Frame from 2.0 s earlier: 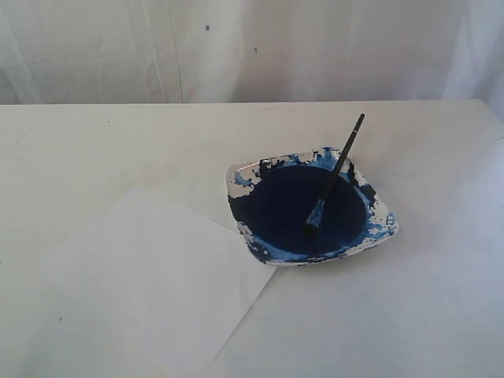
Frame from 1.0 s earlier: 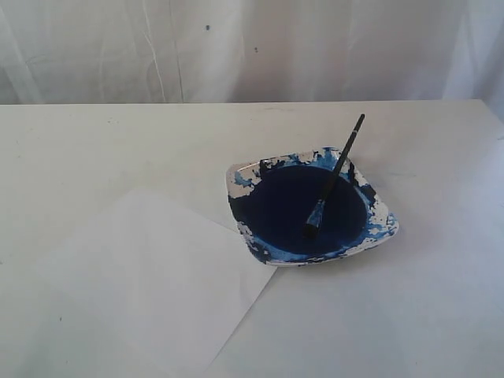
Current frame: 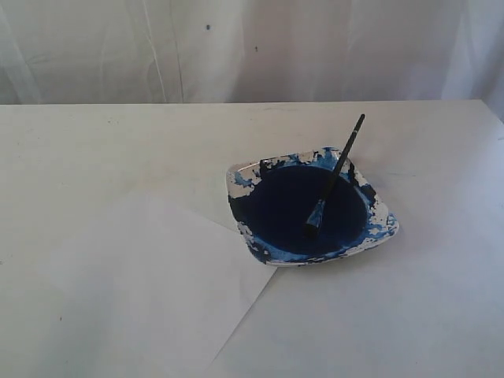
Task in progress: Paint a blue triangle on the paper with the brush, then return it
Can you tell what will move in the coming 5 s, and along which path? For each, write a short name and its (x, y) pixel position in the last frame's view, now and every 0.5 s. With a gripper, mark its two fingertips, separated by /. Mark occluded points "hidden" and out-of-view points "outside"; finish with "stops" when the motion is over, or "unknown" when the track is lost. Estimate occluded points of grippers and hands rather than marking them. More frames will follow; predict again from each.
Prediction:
left gripper: outside outside outside outside (61, 238)/(52, 251) (60, 250)/(52, 263) (60, 255)/(52, 269) (64, 253)/(57, 265) (73, 245)/(66, 259) (72, 255)/(65, 269) (69, 264)/(61, 277)

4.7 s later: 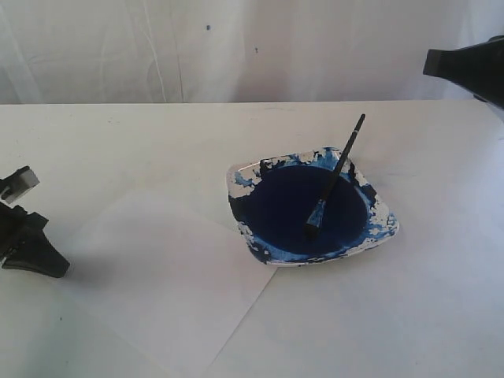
black paintbrush: (336, 174) (336, 174) (336, 174) (336, 174) (336, 174) (336, 174) (336, 174) (336, 174) (336, 174) (334, 175) (334, 154)
right gripper: (424, 73)/(429, 51) (424, 73)/(429, 51) (401, 92)/(405, 73) (384, 104)/(385, 84) (370, 103)/(371, 78) (344, 94)/(352, 79) (340, 95)/(344, 114) (335, 99)/(344, 119) (326, 98)/(339, 121) (327, 97)/(345, 124) (331, 71)/(348, 100)

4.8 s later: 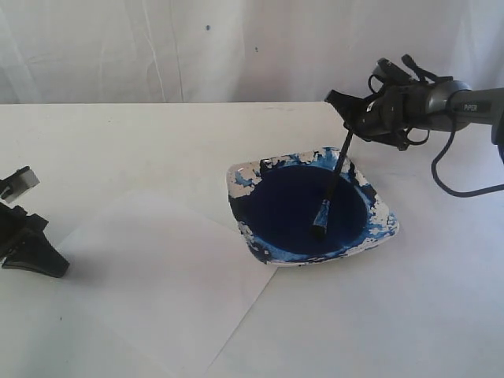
black paintbrush: (336, 176) (331, 121) (295, 107) (308, 92) (313, 83) (324, 80) (333, 80) (334, 83) stops
right gripper: (327, 97)/(346, 124) (336, 32)/(351, 65) (316, 14)/(326, 52) (313, 2)/(329, 35) (319, 6)/(335, 0) (321, 13)/(338, 0) (327, 15)/(348, 0) (325, 15)/(349, 0) (319, 16)/(345, 0) stops

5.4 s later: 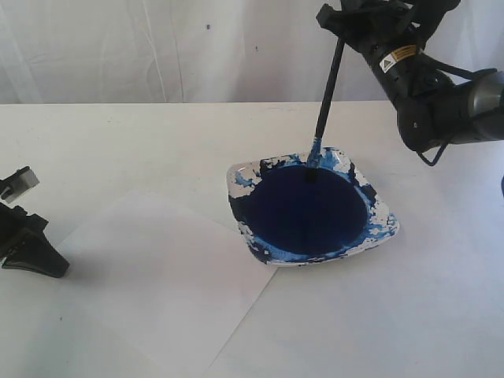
black paintbrush: (332, 85) (329, 90) (326, 95) (305, 91) (283, 87) (257, 84) (210, 91) (170, 103) (154, 117) (143, 141) (150, 142)
right gripper: (319, 17)/(345, 0) (318, 20)/(343, 3) (317, 24)/(340, 6) (304, 16)/(324, 4) (291, 8)/(308, 2) (273, 0)/(287, 0) (226, 6)/(241, 1) (179, 30)/(195, 8) (160, 54)/(176, 30) (144, 80)/(161, 58) (139, 89)/(162, 62)

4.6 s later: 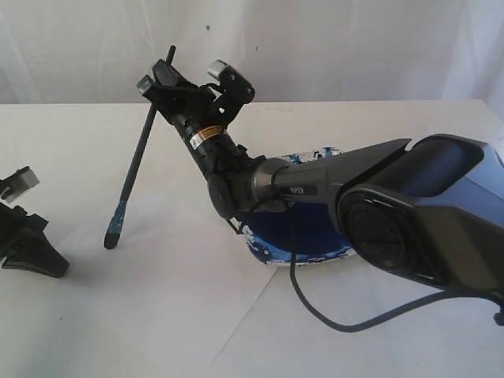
black paintbrush: (141, 147) (154, 140) (178, 127) (187, 122) (178, 104) (150, 122) (130, 137) (132, 136) (133, 140) (132, 146) (131, 153)
left gripper: (68, 264)/(61, 277) (68, 264)/(61, 277) (68, 264)/(61, 277) (68, 264)/(61, 277) (68, 264)/(61, 277) (68, 264)/(61, 277) (68, 264)/(61, 277) (69, 264)/(61, 277) (65, 251)/(57, 266) (55, 219)/(47, 237) (42, 192)/(30, 211)
right gripper: (140, 86)/(157, 65) (139, 90)/(164, 61) (162, 81)/(189, 52) (172, 77)/(198, 47) (163, 58)/(186, 25) (141, 70)/(153, 38) (120, 85)/(130, 50) (116, 90)/(130, 52) (117, 94)/(131, 58) (116, 102)/(127, 65) (113, 109)/(122, 71)

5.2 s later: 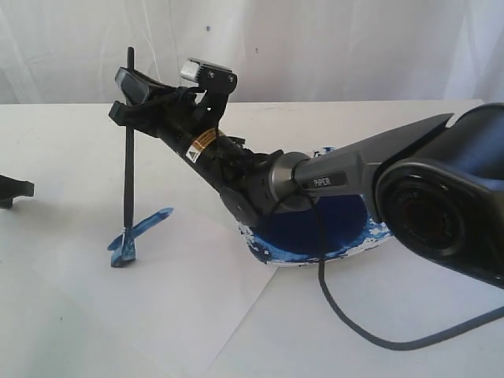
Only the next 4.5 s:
black paintbrush: (129, 157) (133, 167) (135, 171) (139, 181) (149, 181) (182, 139) (194, 87) (194, 108) (189, 121) (180, 125)
left gripper: (33, 189)/(12, 204) (35, 187)/(19, 203) (43, 182)/(39, 194) (66, 214)/(60, 227) (84, 250)/(77, 264) (89, 257)/(83, 271) stops
right gripper: (112, 113)/(119, 74) (115, 121)/(121, 81) (118, 127)/(123, 87) (123, 138)/(125, 96) (131, 138)/(135, 93) (161, 98)/(186, 55) (176, 38)/(210, 2) (170, 68)/(203, 34) (160, 82)/(192, 49) (146, 87)/(177, 54)

